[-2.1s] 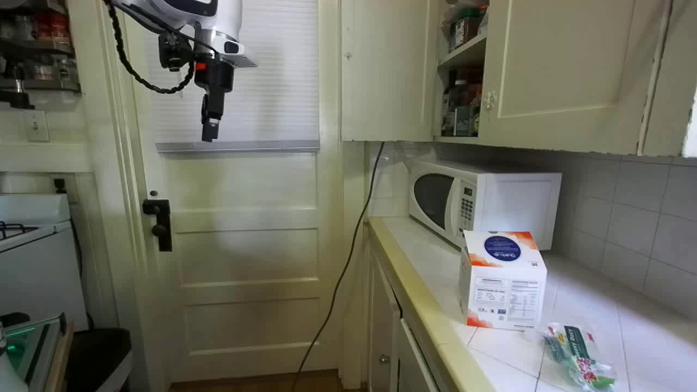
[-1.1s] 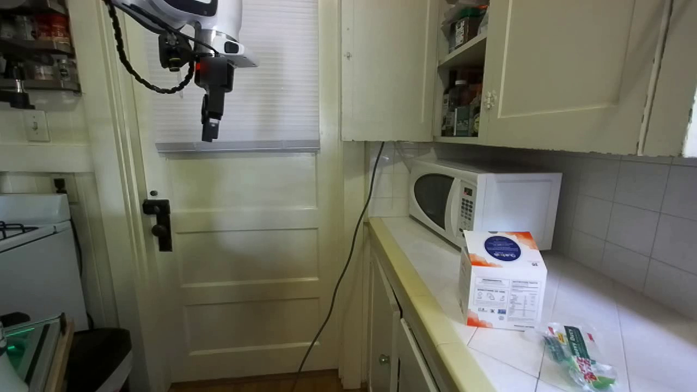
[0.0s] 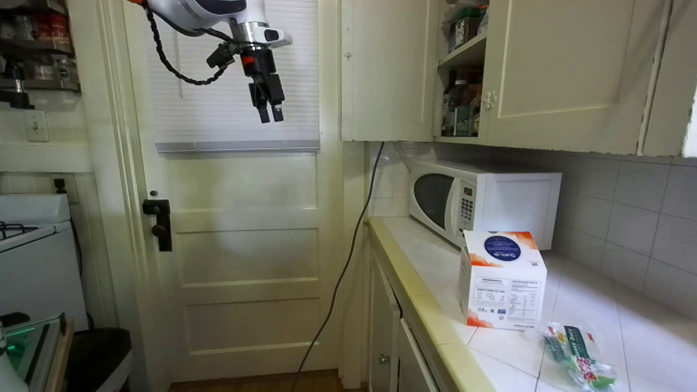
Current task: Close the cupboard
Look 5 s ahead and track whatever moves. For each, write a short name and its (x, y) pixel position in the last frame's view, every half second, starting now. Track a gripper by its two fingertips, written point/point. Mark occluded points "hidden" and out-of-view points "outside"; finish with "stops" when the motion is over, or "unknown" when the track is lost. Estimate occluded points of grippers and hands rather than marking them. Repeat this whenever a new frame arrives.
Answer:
gripper: (280, 122)/(267, 124) (304, 106)/(288, 111) (308, 106)/(291, 110) (325, 99)/(309, 107) (332, 101)/(316, 108) (340, 88)/(327, 96) (347, 84)/(336, 93) (348, 83)/(337, 93) (352, 76)/(341, 89) (357, 64)/(349, 79) (363, 55)/(357, 72)

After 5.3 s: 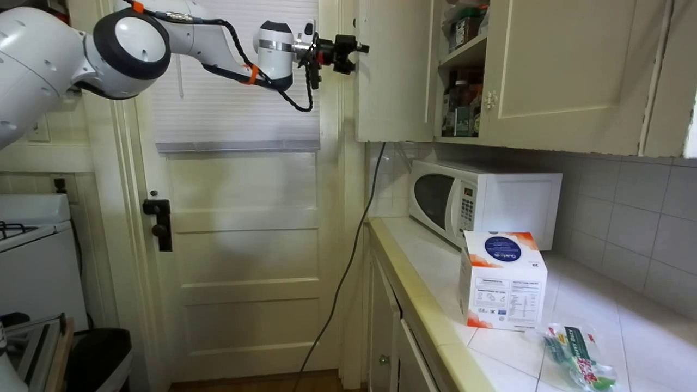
cream cupboard door: (396, 70) (413, 69) (429, 69) stops
gripper: (369, 49)/(365, 67) (390, 36)/(392, 58) (377, 53)/(376, 72) (363, 76)/(358, 88) (364, 77)/(357, 87) (370, 78)/(361, 88) (401, 69)/(393, 82) (407, 68)/(399, 85) (424, 64)/(415, 89) (433, 63)/(430, 86) (424, 66)/(423, 84)

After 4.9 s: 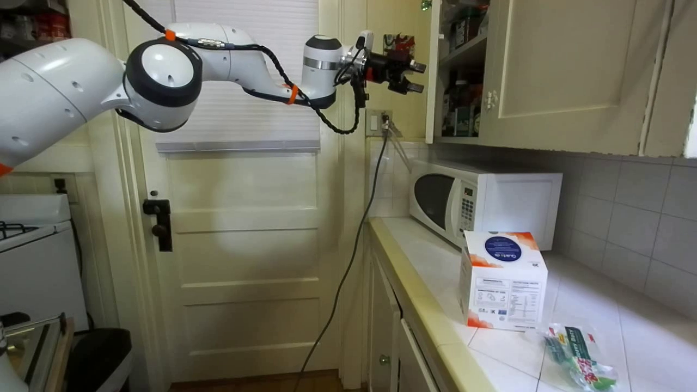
gripper: (426, 68)/(424, 88) (425, 73)/(425, 87) (426, 74)/(425, 86) (438, 84)/(433, 90) (455, 95)/(449, 99) (453, 95)/(448, 100) (431, 75)/(429, 83) (435, 81)/(430, 79) (449, 78)/(440, 67) (461, 72)/(457, 64) (448, 65)/(451, 64)

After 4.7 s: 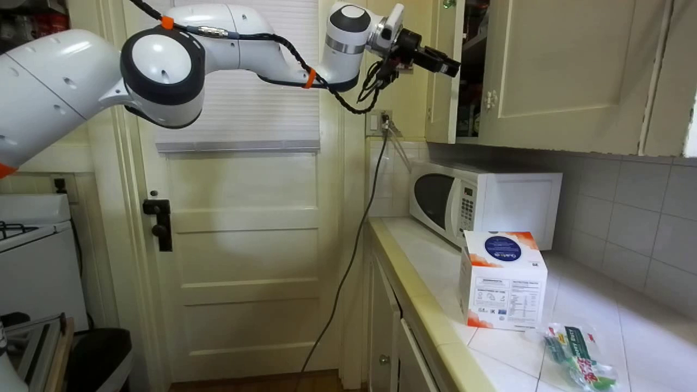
gripper: (458, 71)/(460, 66) (438, 66)/(436, 65) (444, 64)/(434, 61) (442, 65)/(432, 61) (443, 66)/(435, 63) (441, 69)/(439, 69) (449, 78)/(449, 78) (449, 79)/(449, 79) (444, 93)/(444, 93) (471, 105)/(471, 104) (482, 89)/(482, 89)

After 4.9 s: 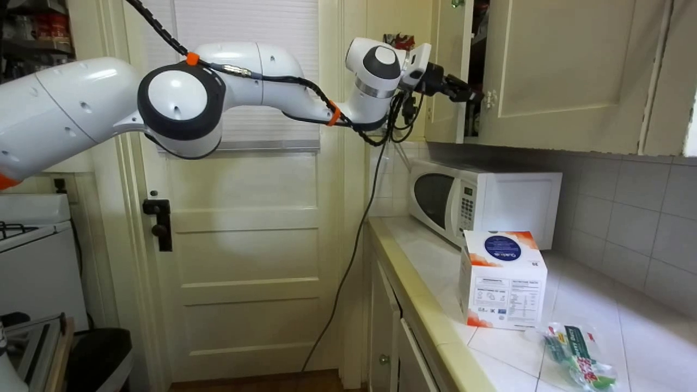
gripper: (483, 98)/(482, 98) (471, 56)/(471, 56) (457, 26)/(457, 26) (453, 37)/(453, 38) (455, 54)/(455, 54) (456, 74)/(456, 74) (453, 87)/(453, 86) (452, 88)/(452, 88) (453, 100)/(453, 99) (467, 110)/(467, 110) (475, 106)/(475, 106)

